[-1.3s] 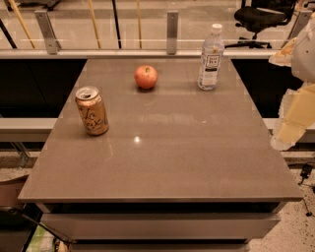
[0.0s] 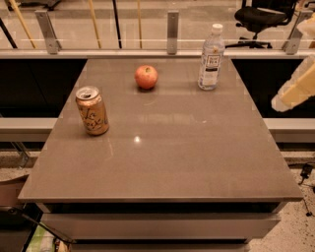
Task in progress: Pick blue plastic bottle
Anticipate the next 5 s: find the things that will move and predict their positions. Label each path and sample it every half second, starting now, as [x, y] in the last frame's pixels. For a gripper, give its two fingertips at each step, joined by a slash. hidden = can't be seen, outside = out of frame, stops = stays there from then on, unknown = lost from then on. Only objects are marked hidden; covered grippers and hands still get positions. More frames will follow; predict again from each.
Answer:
robot gripper: [275, 105]/[299, 27] [267, 85]/[302, 19] [255, 72]/[292, 21] [242, 64]/[275, 28] [228, 55]/[259, 35] [225, 59]/[257, 37] [222, 63]/[256, 39] [218, 65]/[251, 42] [209, 65]/[238, 42] [204, 63]/[229, 41] [201, 61]/[221, 42]

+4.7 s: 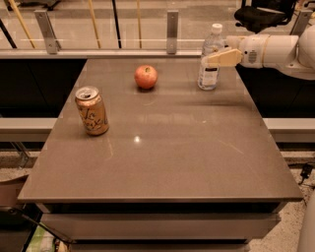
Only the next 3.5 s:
clear plastic water bottle: [211, 59] [211, 59] [211, 59] [209, 59] [207, 59] [209, 50] [213, 37] [216, 26]
robot gripper: [203, 62]/[226, 40] [201, 60]/[218, 44] [201, 57]/[211, 48] [200, 56]/[207, 49] [198, 56]/[205, 49] [200, 47]/[207, 39] [203, 36]/[211, 28] [204, 23]/[213, 15]

